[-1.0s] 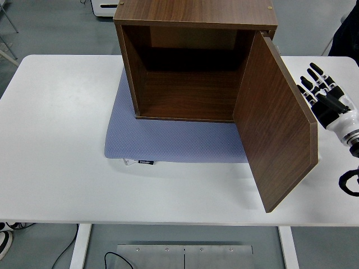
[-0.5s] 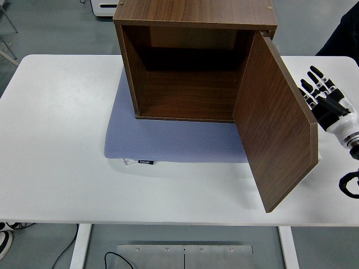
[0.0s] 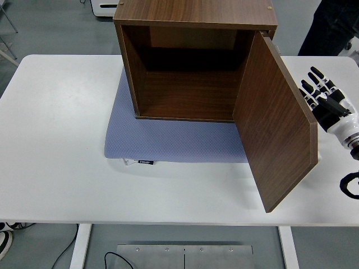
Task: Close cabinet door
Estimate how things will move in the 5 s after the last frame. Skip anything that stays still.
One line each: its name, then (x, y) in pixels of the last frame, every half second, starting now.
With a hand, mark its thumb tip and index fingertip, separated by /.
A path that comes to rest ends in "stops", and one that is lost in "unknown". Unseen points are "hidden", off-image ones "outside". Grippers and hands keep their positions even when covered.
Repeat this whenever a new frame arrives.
wooden cabinet door with white handle: (275, 120) (275, 120) (275, 120) (275, 120) (275, 121) (269, 122) (243, 120) (221, 113) (208, 105) (198, 93) (195, 83)
black and white robot hand: (318, 99)/(312, 67) (318, 96)/(312, 65) (317, 92)/(310, 60) (302, 79)/(306, 55) (313, 129)/(300, 87) (301, 146)/(294, 105) (278, 164)/(259, 113) (248, 174)/(229, 122) (233, 154)/(218, 106) (216, 131)/(206, 89) (204, 113)/(197, 76)

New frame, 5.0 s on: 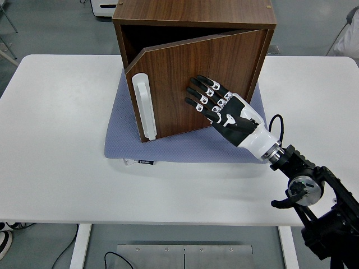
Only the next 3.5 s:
wooden cabinet door with white handle: (195, 83) (195, 77) (195, 73) stops
black and white robot hand: (204, 113)/(197, 76) (199, 103)/(192, 71) (198, 93)/(194, 64) (199, 91)/(197, 65) (199, 92)/(197, 66) (206, 114)/(198, 77) (288, 122)/(284, 87) (322, 94)/(326, 66)

